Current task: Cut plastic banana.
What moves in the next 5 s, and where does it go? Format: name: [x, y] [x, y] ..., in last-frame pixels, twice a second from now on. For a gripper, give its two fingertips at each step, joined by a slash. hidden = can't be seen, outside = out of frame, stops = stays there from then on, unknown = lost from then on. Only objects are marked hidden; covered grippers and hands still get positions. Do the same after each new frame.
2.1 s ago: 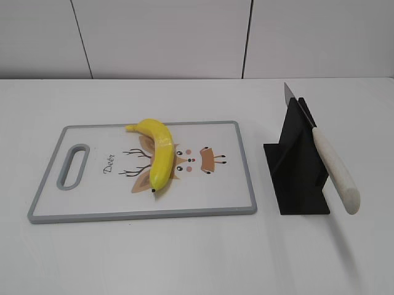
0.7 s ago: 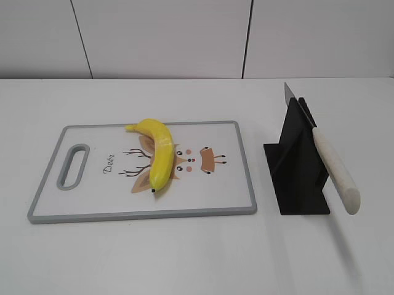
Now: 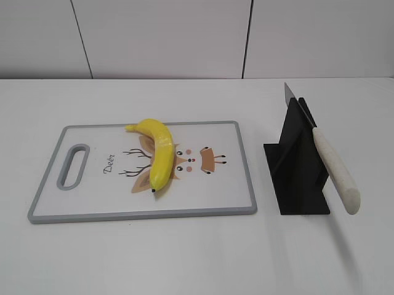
cleaver knife with cream handle: [321, 145] [321, 145] [321, 145] [321, 145] [321, 145] [321, 145] [326, 142] [332, 128] [338, 82] [283, 79] [224, 84]
robot's right gripper: outside outside outside [336, 169]/[385, 155] [315, 183]/[358, 171] [314, 201]/[347, 192] [330, 198]/[344, 195] [343, 175]/[357, 172] [359, 135]/[374, 133] [317, 90]/[325, 81] [276, 102]/[276, 92]

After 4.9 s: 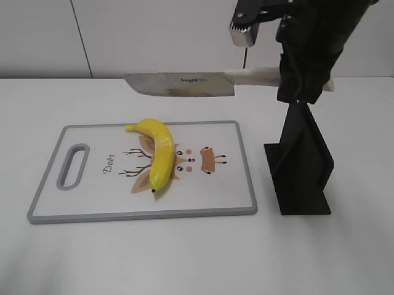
cleaver knife with cream handle: [227, 83] [211, 88] [195, 93] [182, 97] [180, 98] [186, 131] [186, 115] [187, 105] [190, 104] [192, 95] [213, 76]
robot's left gripper: outside [26, 51]/[32, 78] [101, 92]/[100, 115] [115, 88]/[113, 111] [117, 109]/[117, 110] [134, 141]/[134, 142] [135, 133]/[135, 134] [125, 106]/[125, 107] [129, 93]/[129, 106] [98, 23]/[111, 51] outside/[11, 32]
robot's right gripper: [282, 101]/[283, 91] [237, 102]/[236, 93] [236, 111]/[234, 103] [233, 112]/[231, 105] [228, 110]/[227, 103] [232, 144]/[231, 137] [237, 146]/[237, 139] [239, 117]/[238, 110] [243, 117]/[242, 110] [245, 114]/[244, 107] [253, 106]/[256, 100]

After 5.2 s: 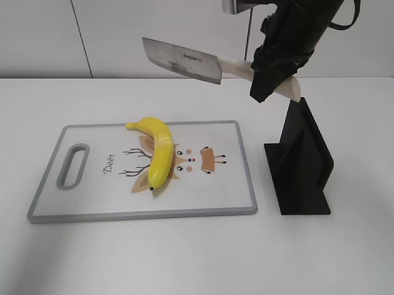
cleaver knife with cream handle: [222, 69] [251, 87] [280, 88] [302, 89] [320, 90] [337, 92] [337, 100] [332, 115] [330, 128] [328, 140] [323, 151]
robot's right gripper: [253, 100]/[258, 95] [271, 122]/[280, 120] [298, 137]/[309, 135] [329, 142]/[341, 142] [373, 140]/[388, 141] [365, 135]/[380, 136] [342, 147]/[356, 147] [335, 155]/[348, 156] [334, 173]/[347, 174] [331, 179]/[344, 180] [317, 180]/[352, 181]

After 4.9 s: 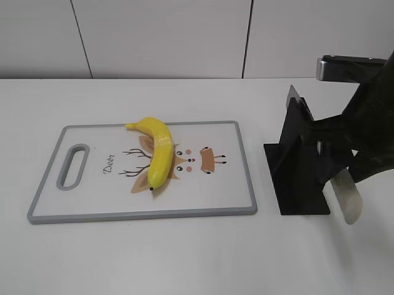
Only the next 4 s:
robot's right gripper: [322, 181]/[349, 182] [308, 171]/[353, 170] [384, 106]/outside outside outside stops

